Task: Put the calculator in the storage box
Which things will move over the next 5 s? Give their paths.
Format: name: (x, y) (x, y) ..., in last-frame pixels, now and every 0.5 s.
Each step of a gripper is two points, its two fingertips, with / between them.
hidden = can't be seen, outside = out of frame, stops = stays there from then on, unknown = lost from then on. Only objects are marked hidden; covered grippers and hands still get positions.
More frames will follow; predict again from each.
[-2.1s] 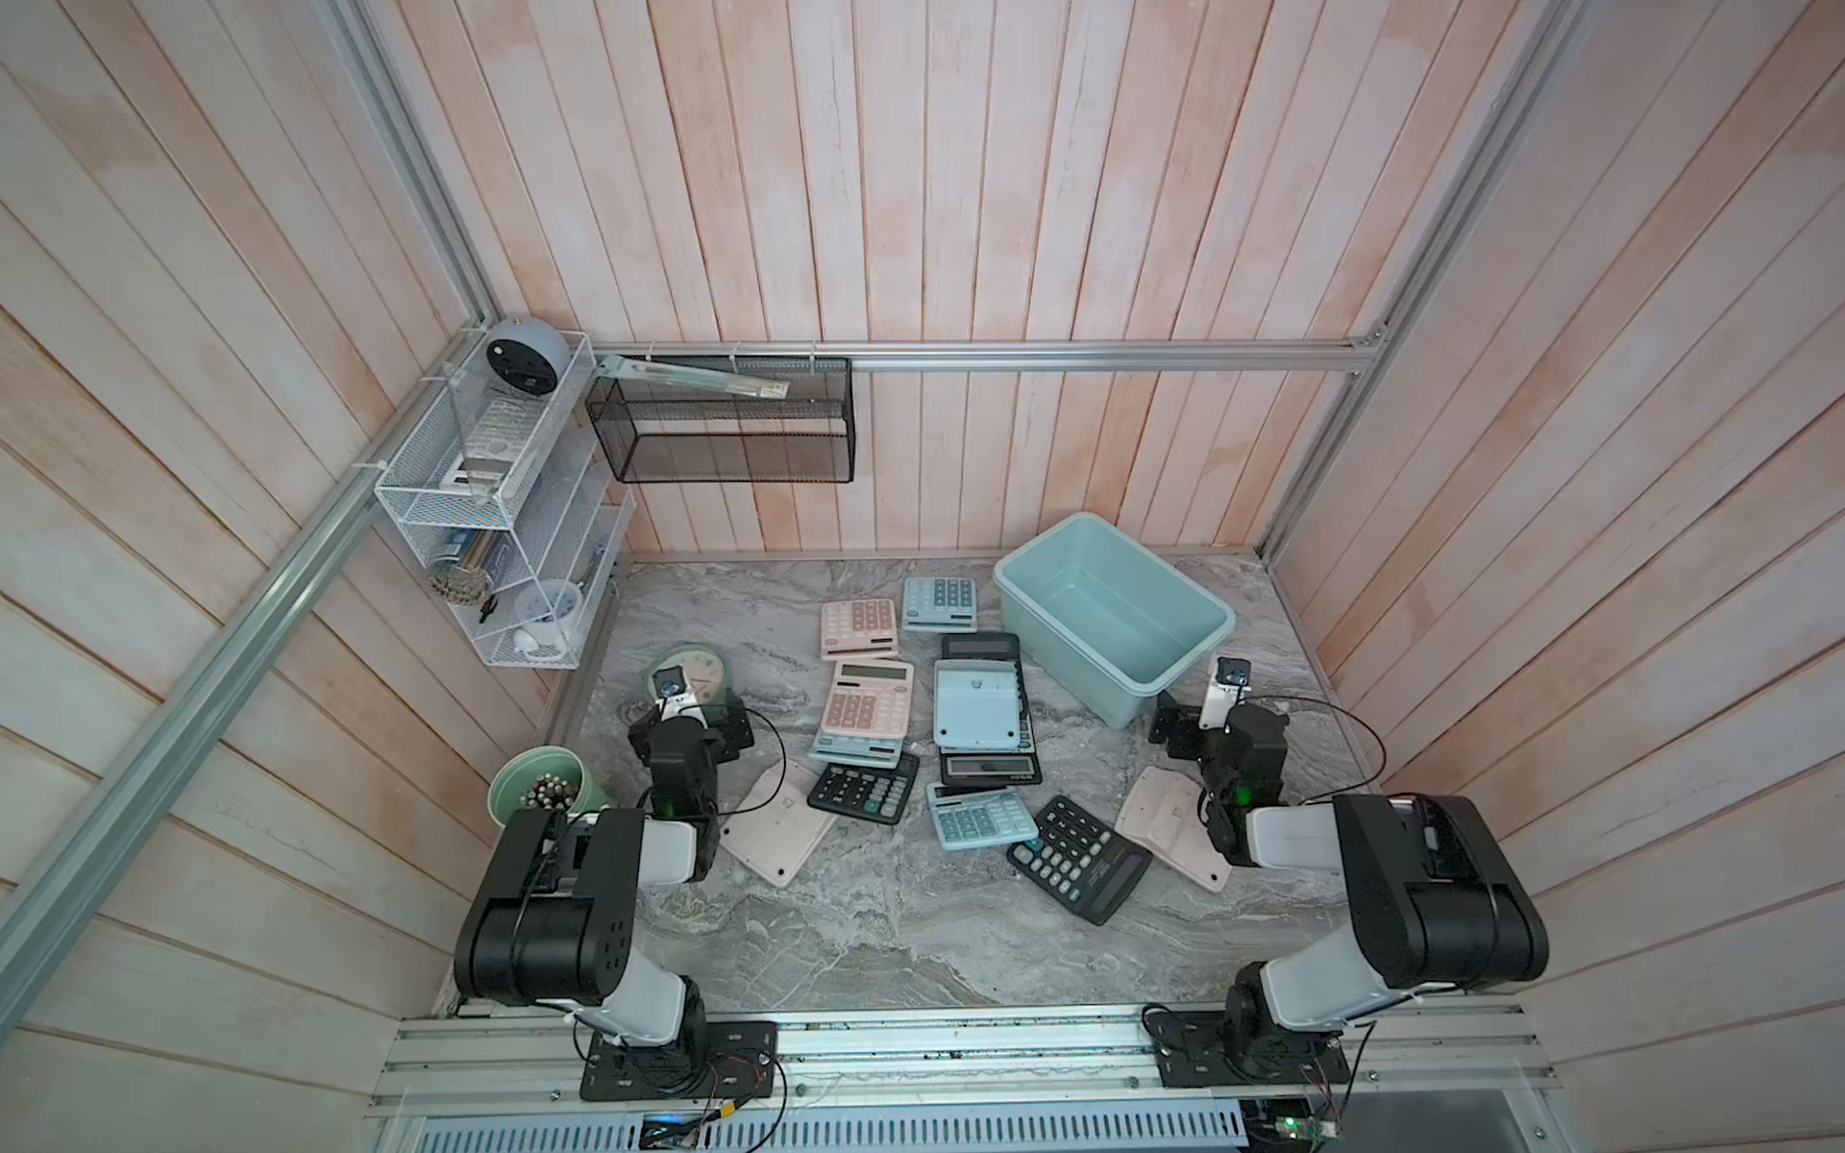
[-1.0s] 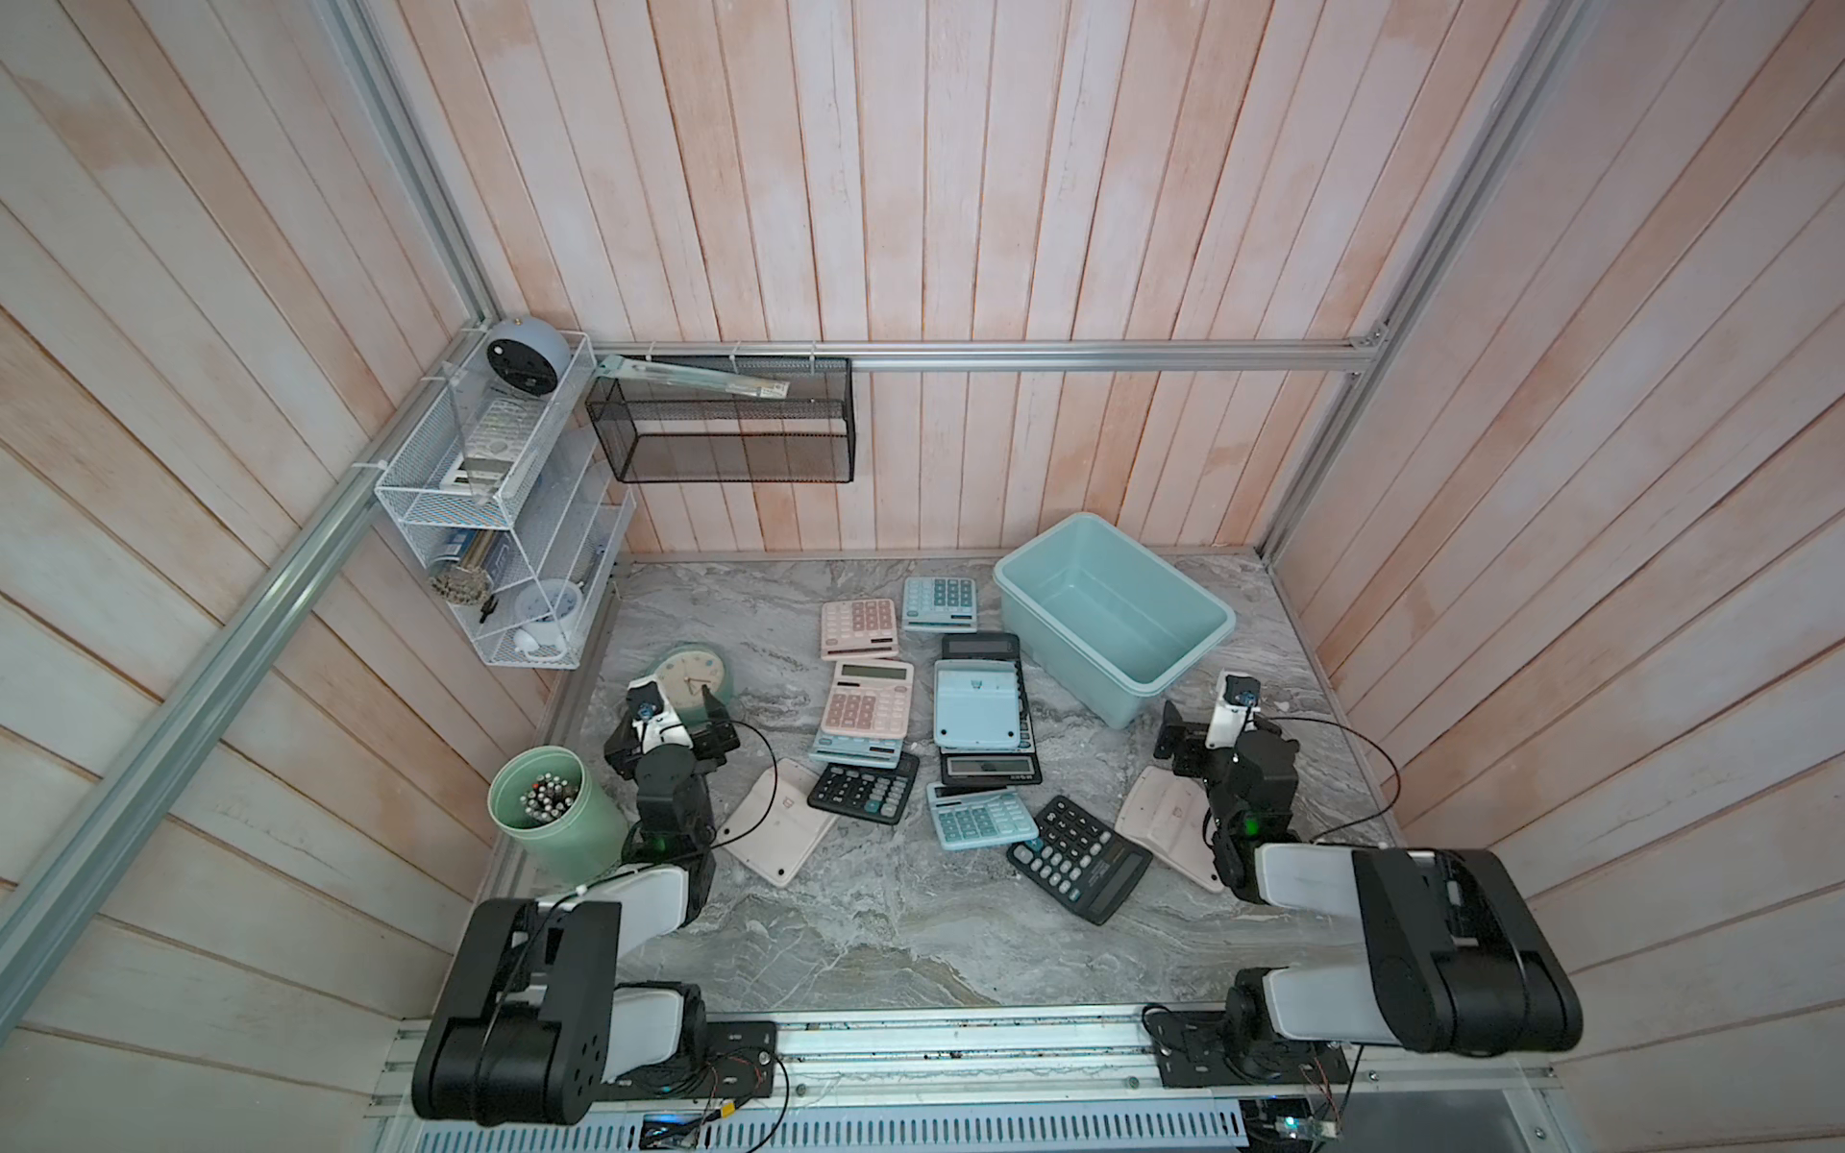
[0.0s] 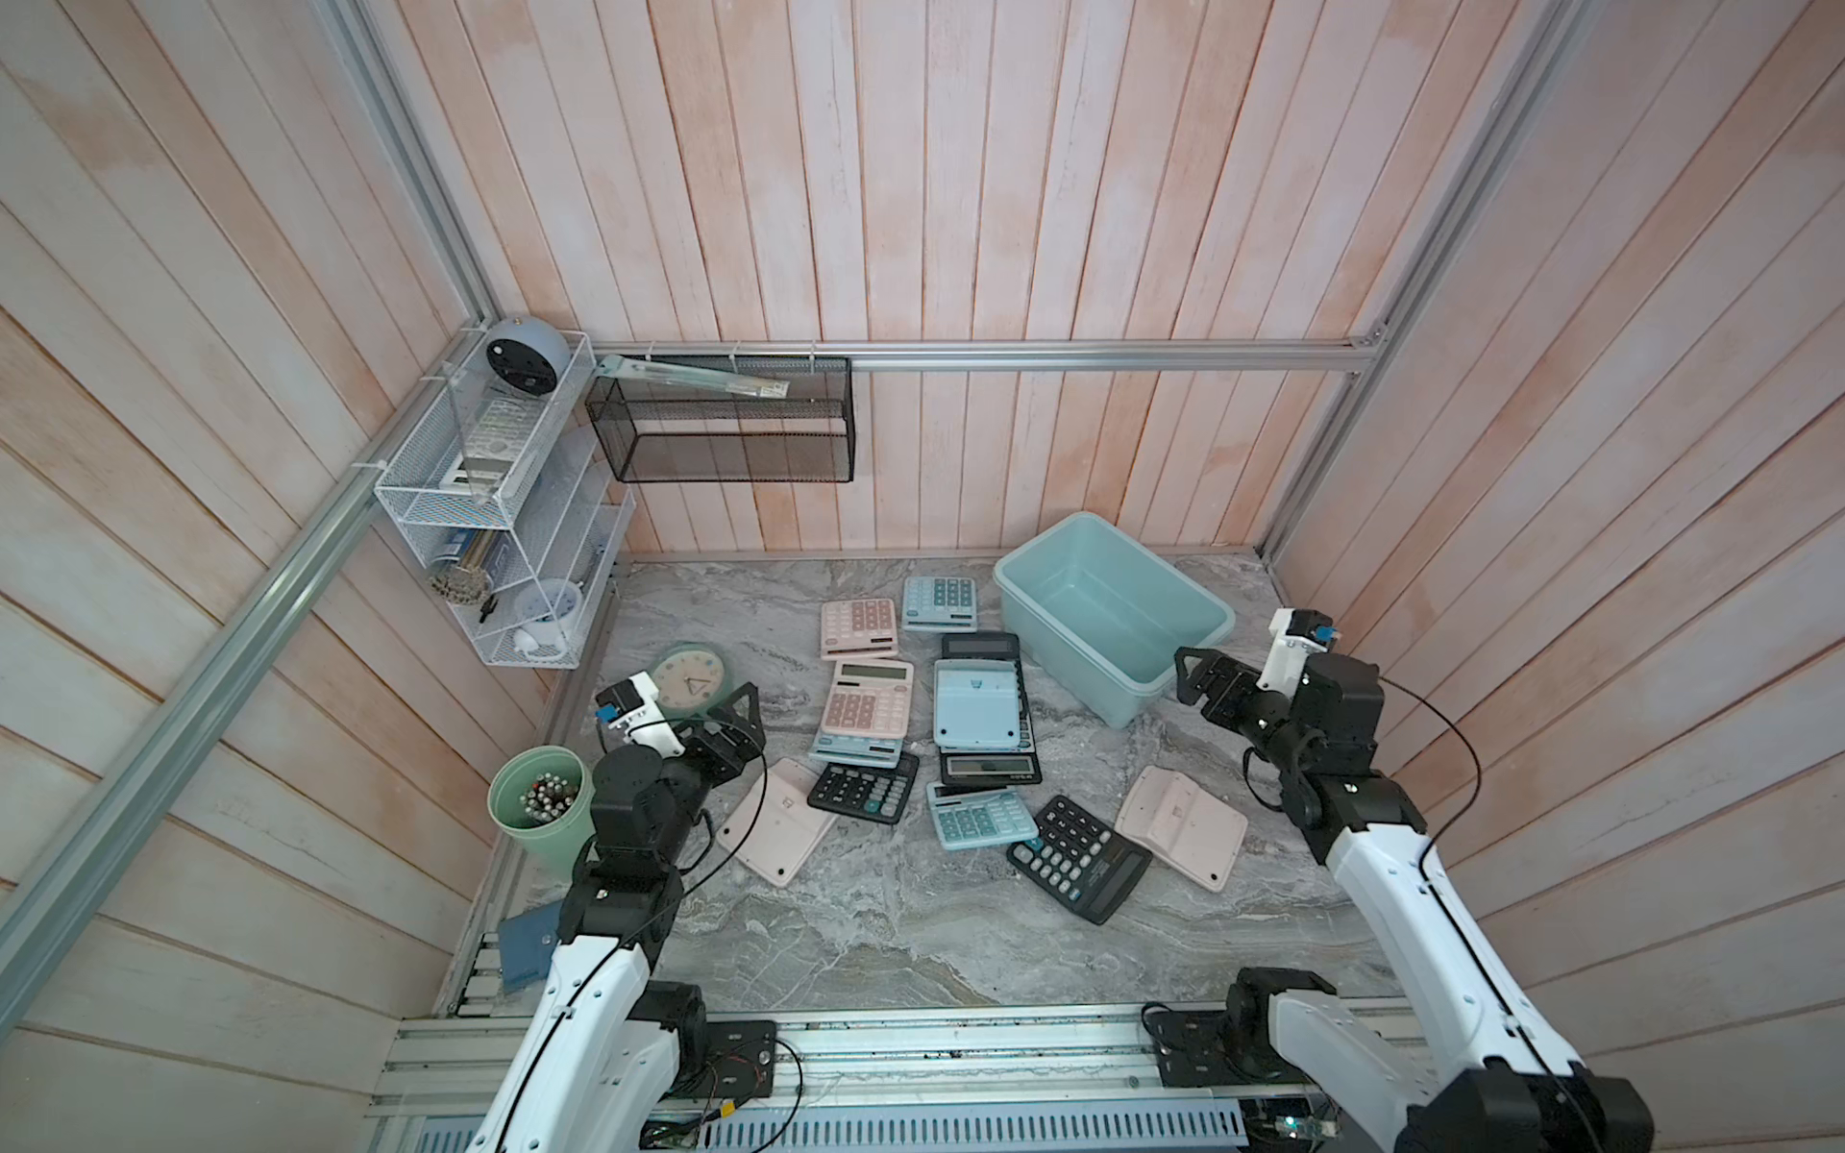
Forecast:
light blue calculator: (980, 810) (980, 810) (980, 810) (980, 810) (980, 810) (980, 810) (976, 814) (969, 821) (954, 830) (950, 856) (950, 857)
robot's left gripper: (699, 718)/(753, 688) (713, 728)/(763, 698) (719, 733)/(762, 699) (722, 730)/(763, 697) (736, 749)/(771, 709) (817, 835)/(851, 790) (858, 858)/(898, 813) (866, 852)/(902, 805) (875, 865)/(910, 817) (878, 866)/(911, 818) (890, 883)/(927, 835)
robot's right gripper: (1181, 649)/(1235, 671) (1091, 615)/(1149, 619) (1074, 673)/(1116, 667) (1079, 702)/(1109, 701) (1052, 717)/(1086, 715) (1021, 796)/(1054, 789) (983, 841)/(1016, 831) (988, 826)/(1023, 817) (954, 857)/(984, 849) (931, 838)/(959, 830) (980, 796)/(1010, 788)

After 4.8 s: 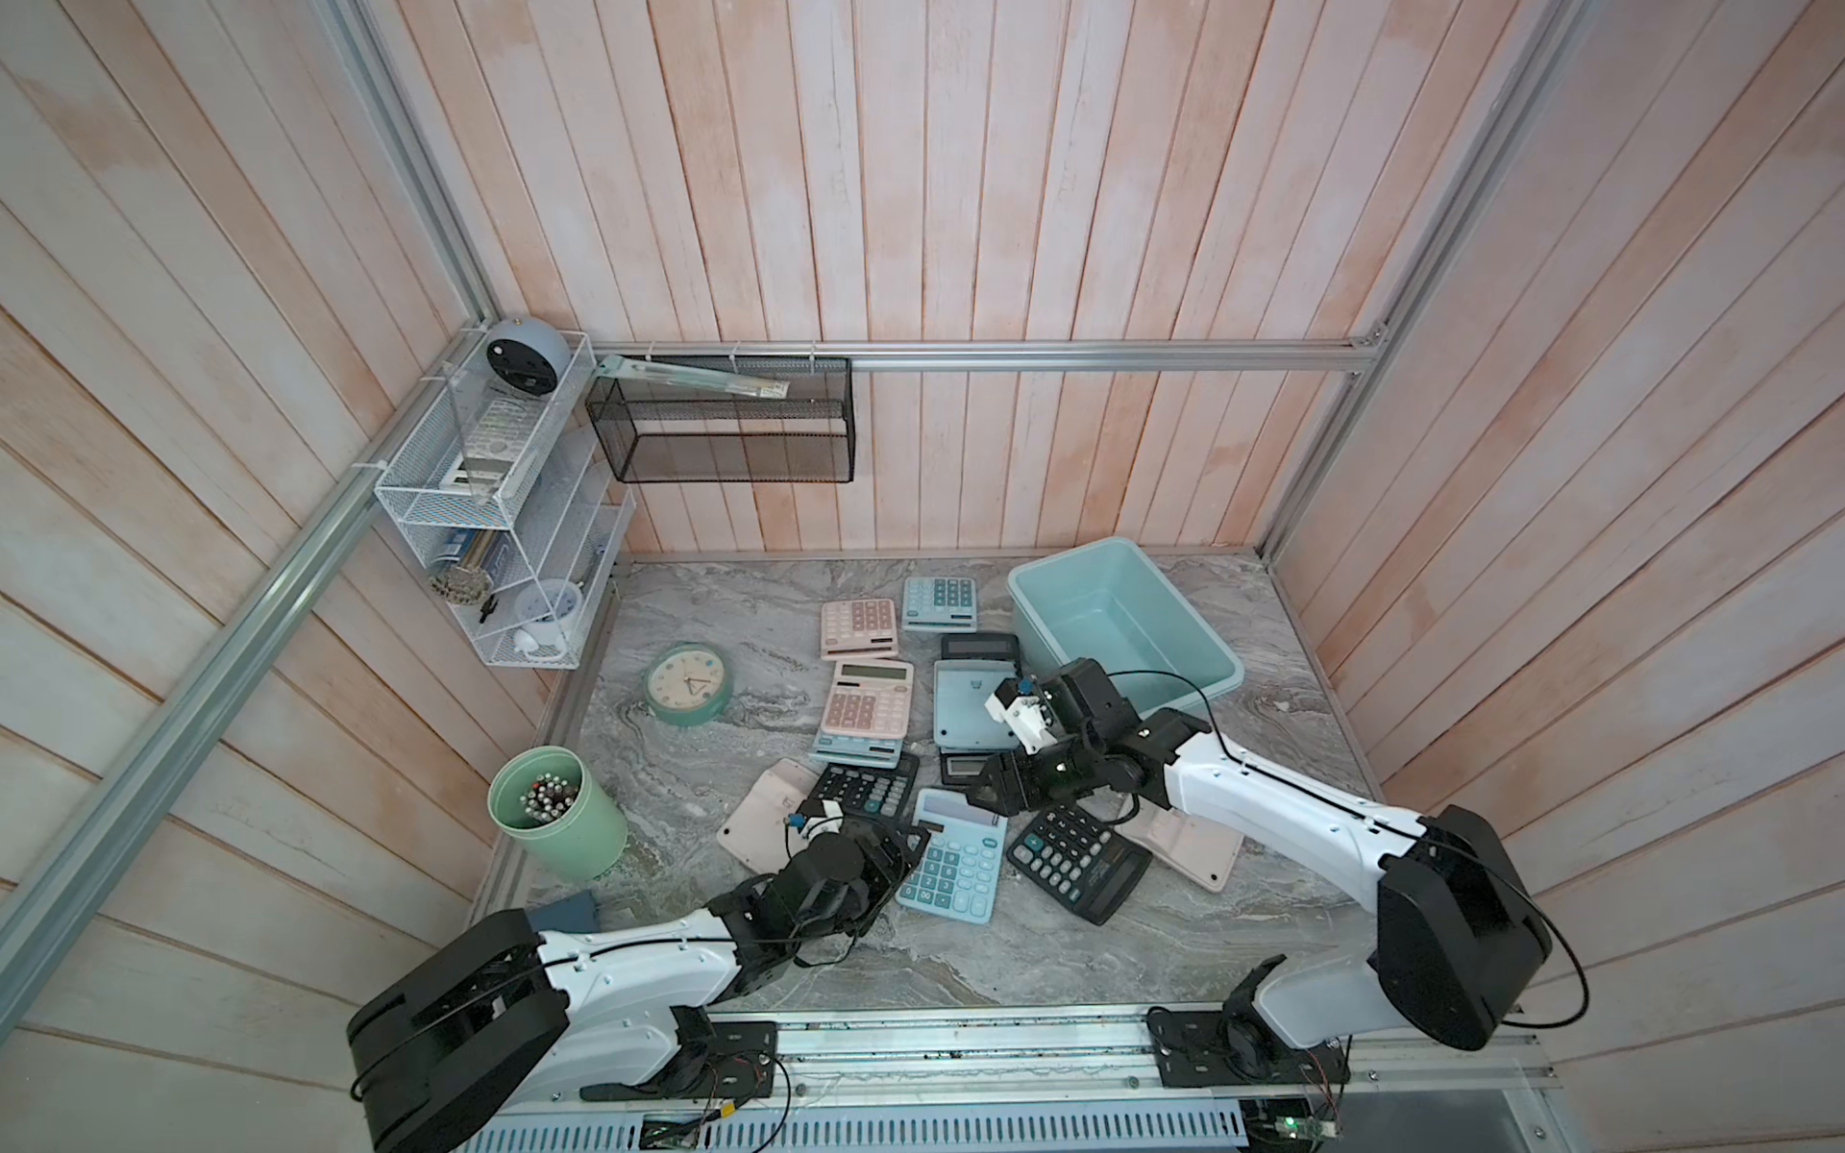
light blue calculator: (951, 856) (948, 858) (945, 860) (942, 862) (940, 865) (939, 865) (935, 868) (932, 855) (979, 775) (1124, 602) (1124, 591)
robot's left gripper: (891, 881)/(927, 834) (872, 881)/(910, 832) (847, 879)/(891, 831) (839, 878)/(886, 832) (829, 875)/(877, 829) (823, 870)/(872, 825) (821, 854)/(872, 811) (821, 841)/(875, 800) (798, 809)/(857, 771) (817, 808)/(878, 773) (822, 804)/(883, 769)
robot's right gripper: (967, 796)/(997, 790) (980, 812)/(1007, 801) (965, 823)/(989, 811) (955, 820)/(975, 809) (953, 821)/(972, 810) (955, 827)/(972, 817) (952, 834)/(968, 825) (956, 821)/(961, 818) (1014, 748)/(1020, 746) (1165, 600)/(1174, 602) (1157, 572)/(1166, 572)

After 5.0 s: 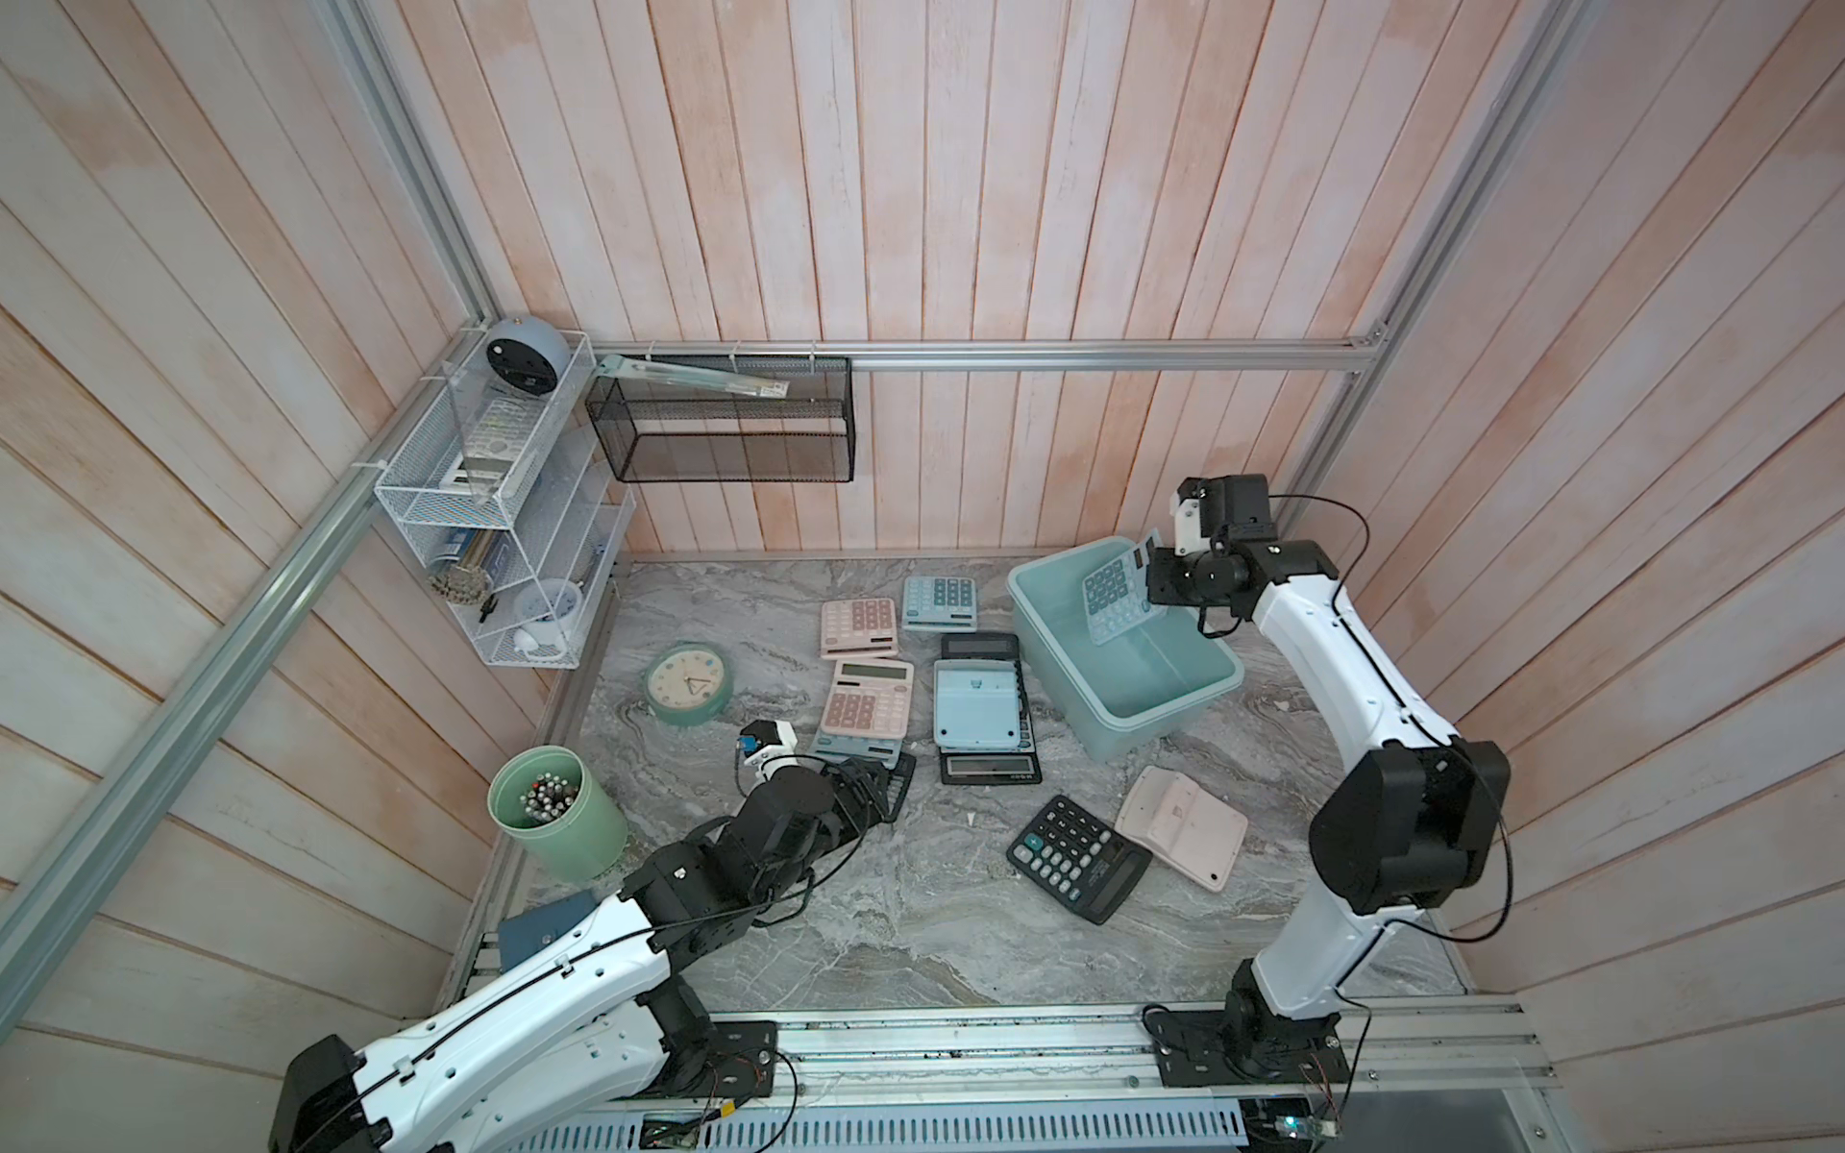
teal storage box: (1121, 646) (1121, 646) (1116, 638) (1113, 634) (1115, 641) (1116, 672) (1113, 703) stops
light blue calculator: (1124, 591) (1090, 608) (1088, 615) (1088, 627) (1091, 639) (1090, 665) (1088, 701) stops
large pale pink calculator: (1182, 827) (1182, 827) (1182, 827) (1182, 827) (1182, 827) (1190, 847) (1202, 876) stops
robot's left gripper: (822, 804)/(883, 769) (821, 807)/(883, 771) (827, 806)/(890, 771) (828, 806)/(890, 771) (827, 801)/(890, 768) (827, 801)/(891, 768) (824, 798)/(887, 765) (801, 797)/(864, 760) (804, 844)/(852, 793) (843, 845)/(863, 805) (858, 804)/(858, 803)
robot's right gripper: (1157, 572)/(1166, 572) (1118, 588)/(1127, 588) (1110, 588)/(1118, 587) (1118, 561)/(1136, 558) (1107, 638)/(1129, 637) (1062, 748)/(1085, 743) (1087, 707)/(1109, 707) (1086, 727)/(1107, 727) (1076, 688)/(1099, 689) (1065, 682)/(1091, 684) (1057, 689)/(1080, 690)

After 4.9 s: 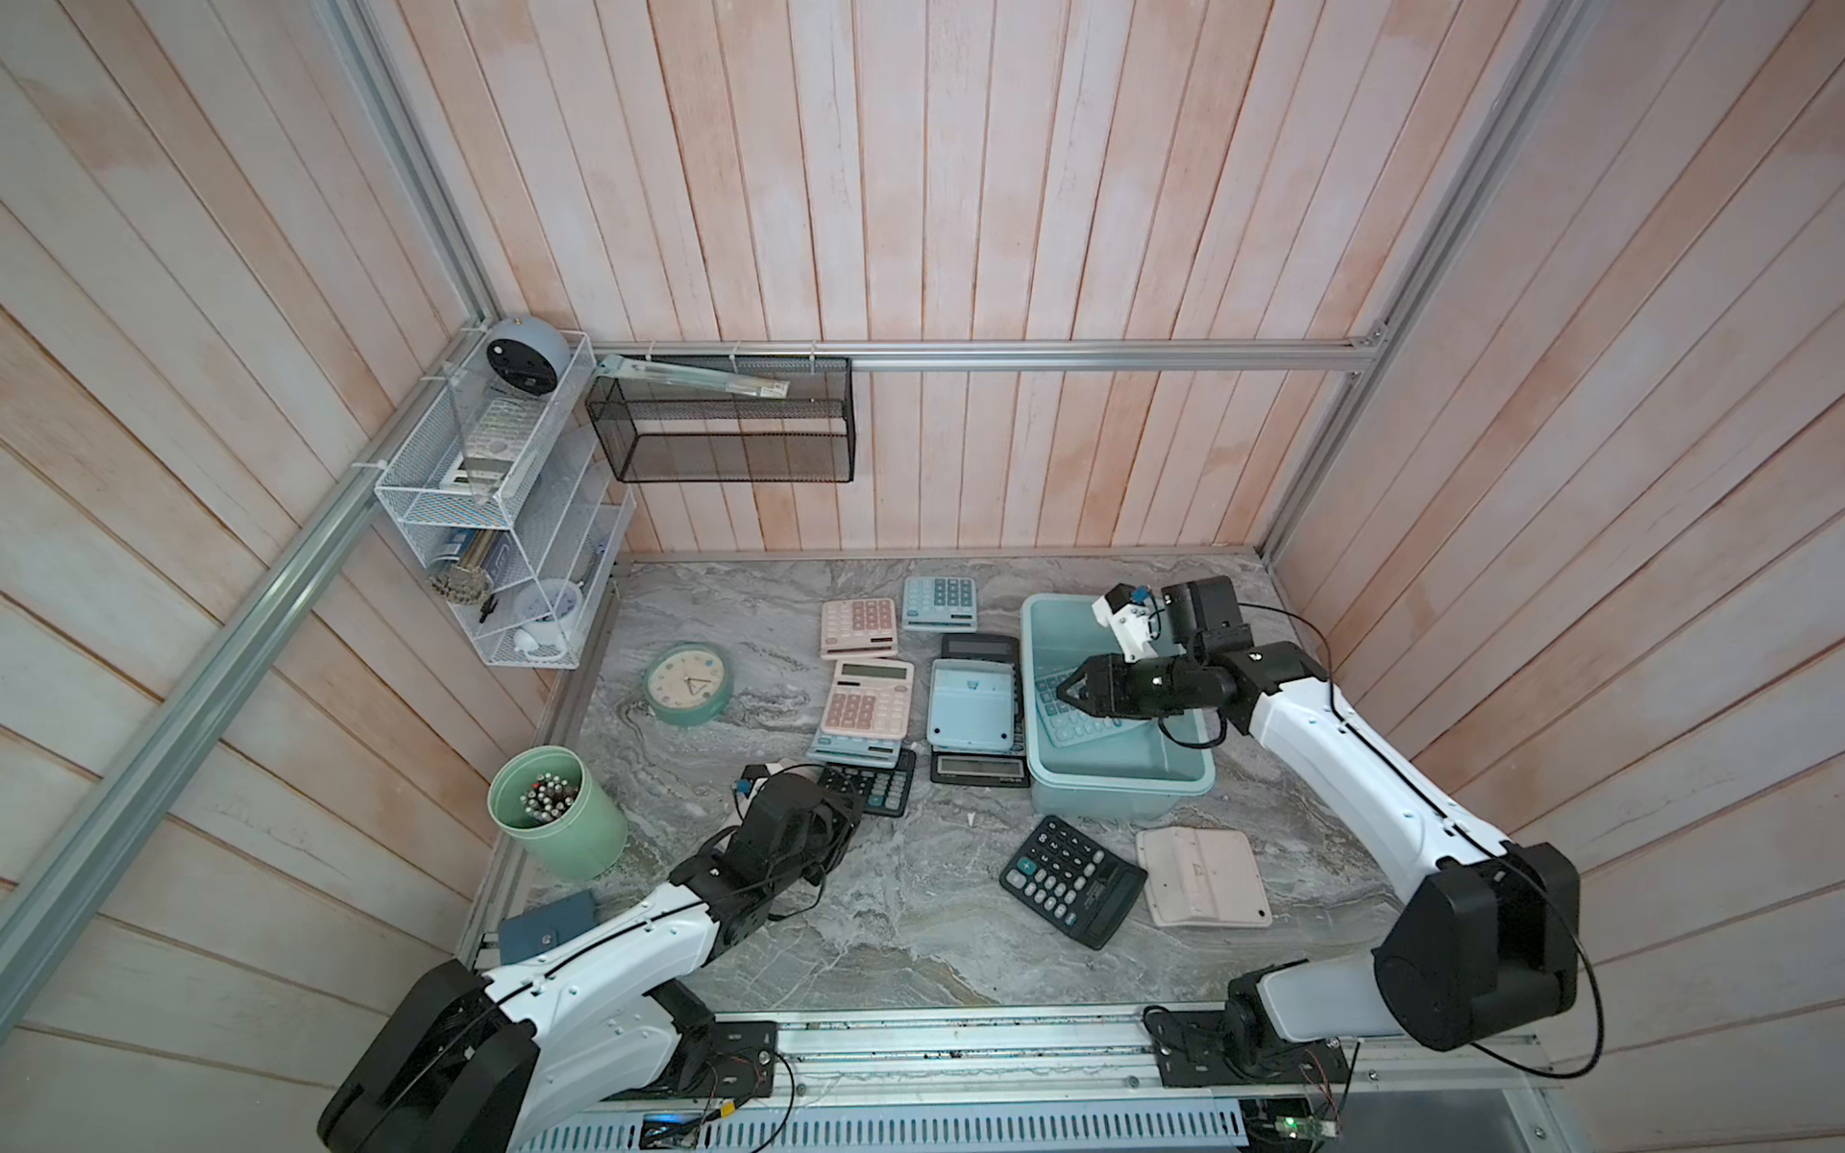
black calculator: (862, 778) (862, 787) (912, 772) (962, 756) (983, 753) (1030, 726) (1099, 707) (1112, 726) (1105, 751) stops
robot's left gripper: (856, 809)/(859, 803) (842, 813)/(842, 812) (851, 772)/(851, 772) (919, 775)/(919, 775) (943, 772)/(943, 772) (907, 775)/(945, 748) (850, 768)/(906, 742) stops
robot's right gripper: (1058, 689)/(1081, 691) (1049, 688)/(1085, 689) (1039, 683)/(1071, 689) (1035, 695)/(1049, 701) (1021, 727)/(1026, 729) (1041, 722)/(1045, 723) (1167, 670)/(1175, 674) (1155, 699)/(1163, 704) (1140, 731)/(1148, 735) stops

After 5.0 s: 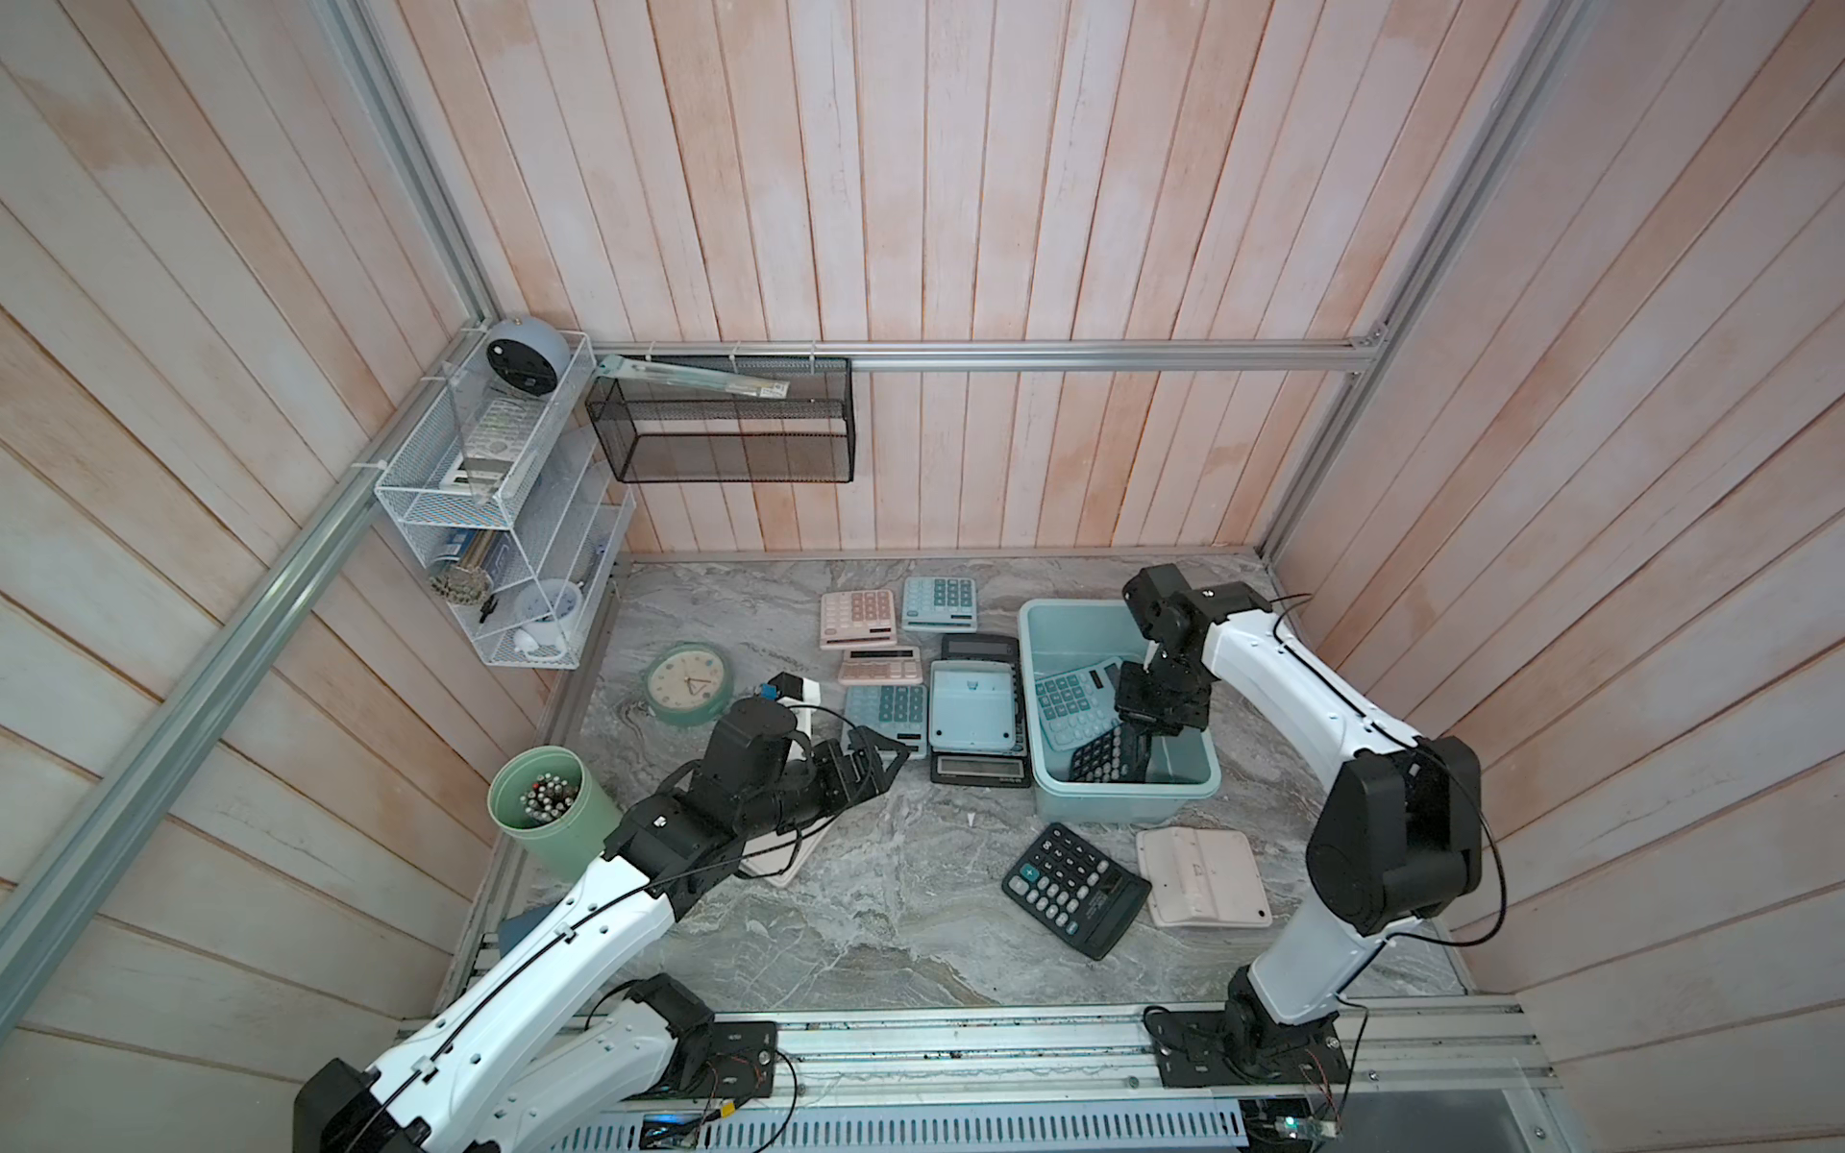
robot's left gripper: (849, 779)/(906, 752) (848, 782)/(905, 754) (846, 781)/(904, 753) (784, 806)/(849, 772) (795, 820)/(858, 784) (760, 813)/(824, 773) (703, 807)/(760, 757) (728, 810)/(779, 761) (744, 828)/(791, 777) (754, 831)/(801, 781) (779, 831)/(824, 783)
robot's right gripper: (1140, 725)/(1149, 728) (1158, 737)/(1176, 740) (1148, 726)/(1200, 734) (1105, 713)/(1174, 721) (1062, 755)/(1119, 748) (1016, 804)/(1069, 786) (922, 827)/(975, 803) (861, 858)/(915, 841) (844, 862)/(899, 853) (837, 831)/(886, 834) (825, 806)/(854, 817)

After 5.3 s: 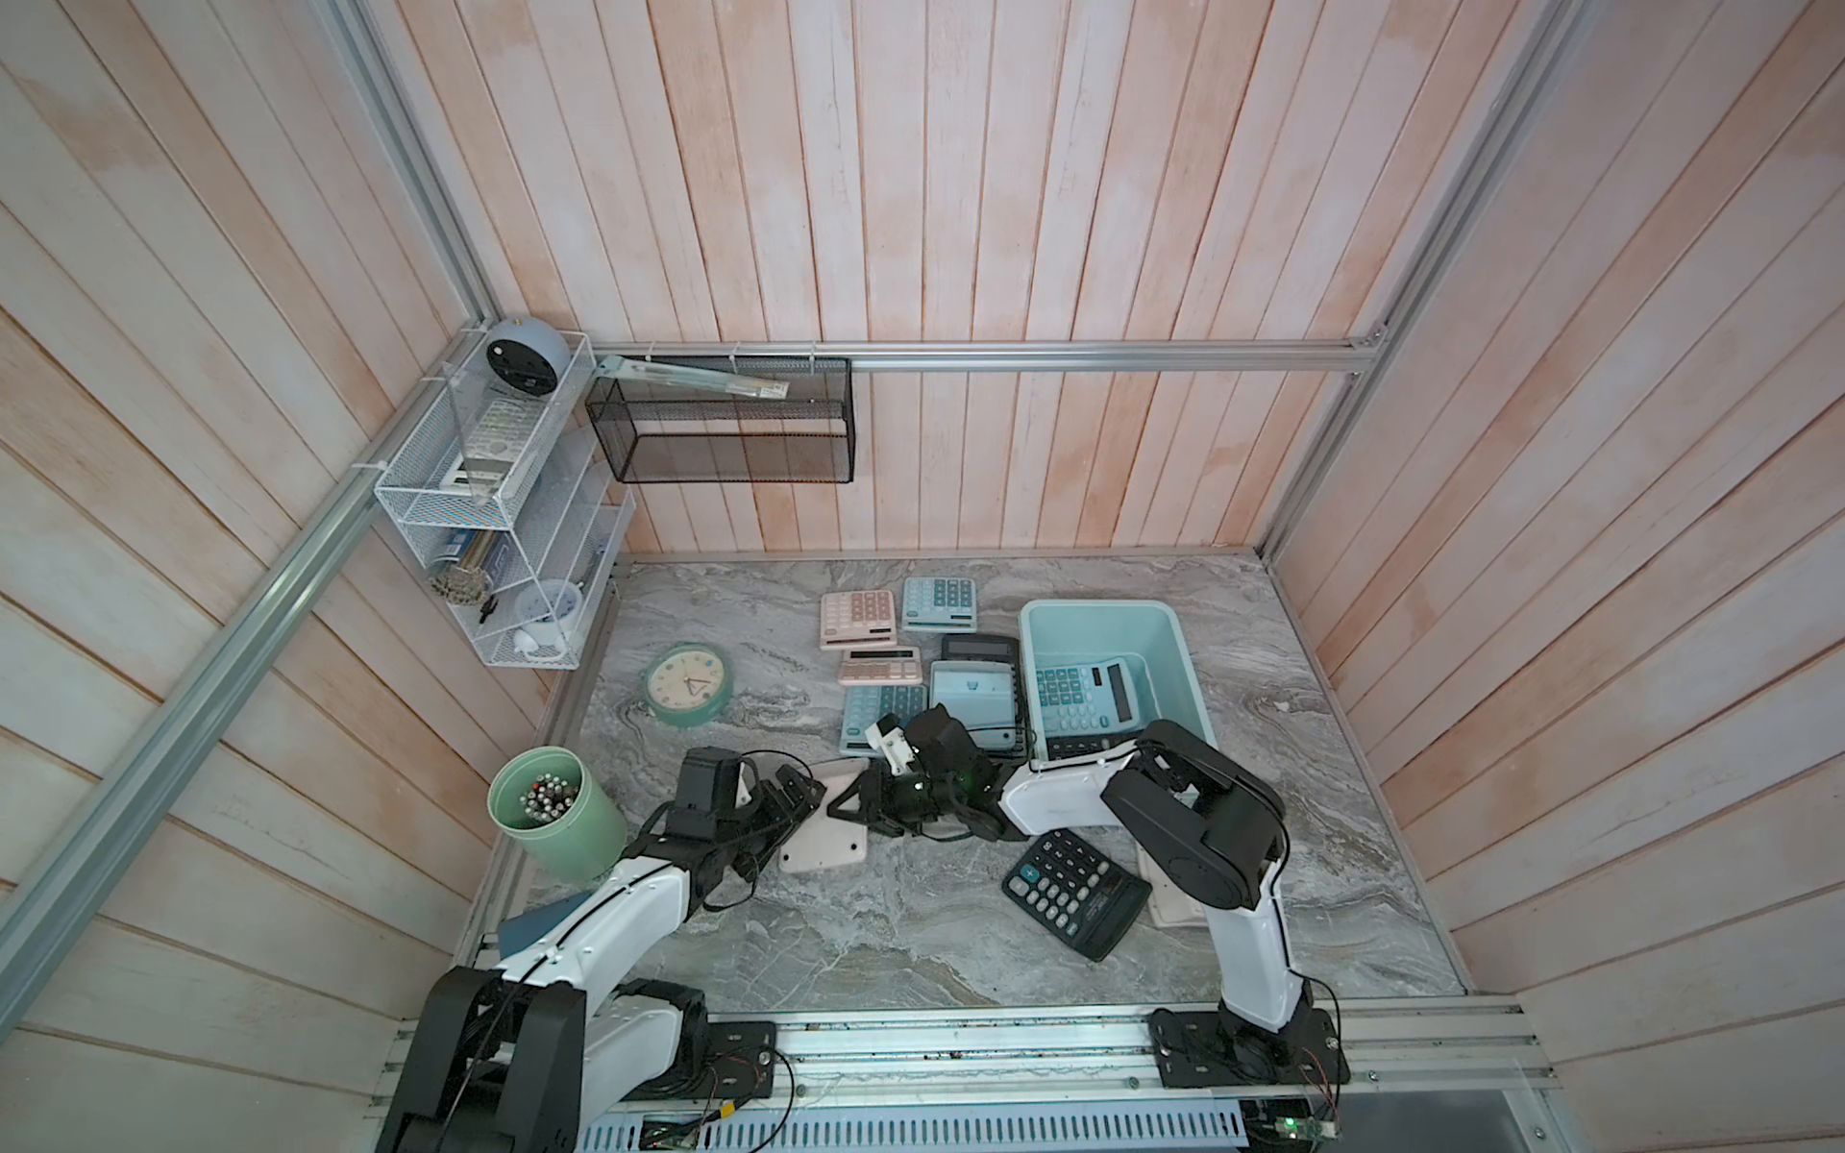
large pale pink calculator: (825, 822) (850, 790) (873, 773) (853, 776) (842, 770) (827, 739) (806, 671) (922, 620) (1078, 628) (1081, 665) (1084, 695)
robot's left gripper: (780, 838)/(824, 789) (751, 795)/(797, 744) (744, 772)/(792, 717) (757, 793)/(803, 732) (775, 803)/(806, 763) (798, 778)/(798, 778) (761, 686)/(762, 686) (889, 626)/(889, 626) (1053, 626)/(1053, 626) (1068, 685)/(1068, 685) (1062, 678)/(1062, 678)
robot's right gripper: (831, 807)/(842, 813) (853, 793)/(864, 792) (885, 798)/(897, 783) (862, 799)/(865, 785) (843, 784)/(845, 773) (848, 781)/(851, 771) (898, 765)/(951, 700) (1141, 660)/(1220, 665) (1201, 683)/(1268, 723) (1208, 691)/(1274, 736) (1195, 696)/(1259, 739)

